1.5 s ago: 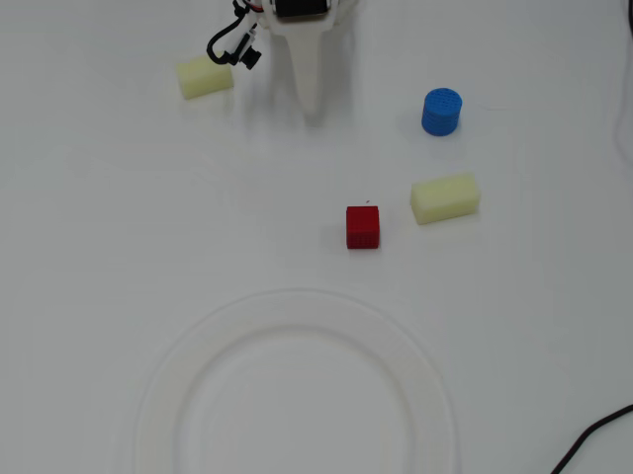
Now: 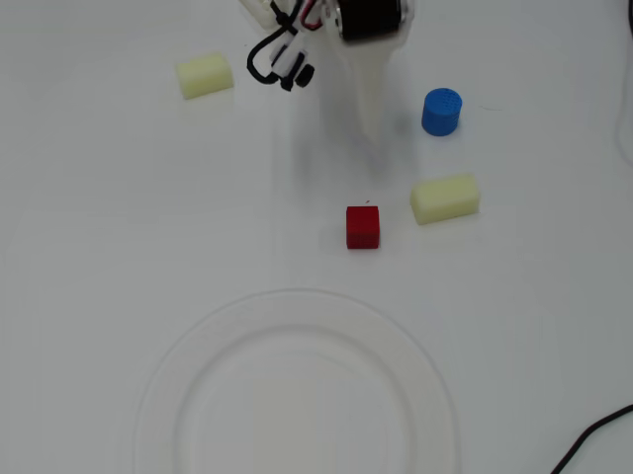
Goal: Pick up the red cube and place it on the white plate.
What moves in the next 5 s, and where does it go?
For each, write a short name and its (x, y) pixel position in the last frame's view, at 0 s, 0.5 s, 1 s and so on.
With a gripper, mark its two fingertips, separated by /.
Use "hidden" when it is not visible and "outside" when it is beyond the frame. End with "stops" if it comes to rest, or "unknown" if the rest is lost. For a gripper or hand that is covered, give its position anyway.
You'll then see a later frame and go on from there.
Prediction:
red cube: (363, 227) (363, 227) (363, 227) (350, 213) (324, 168) (311, 253) (307, 327) (320, 383) (324, 405) stops
white robot gripper: (371, 140)/(377, 154) (363, 245)/(362, 211) (376, 269)/(370, 227) (351, 238)/(351, 219) (323, 189)/(325, 179) (308, 275)/(311, 261) (292, 322)/(297, 305) (272, 309)/(282, 292) (268, 166)/(278, 163) (276, 97)/(288, 100) (285, 119)/(299, 120)

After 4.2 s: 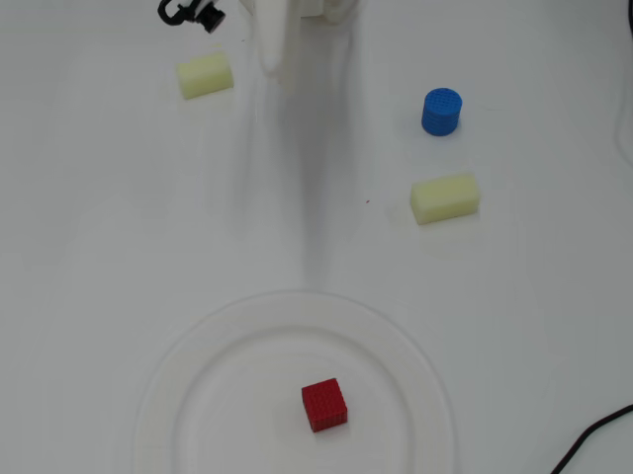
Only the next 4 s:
white robot gripper: (271, 73)/(280, 80) (279, 113)/(294, 114) (288, 118)/(300, 119) (298, 115)/(305, 118) stops

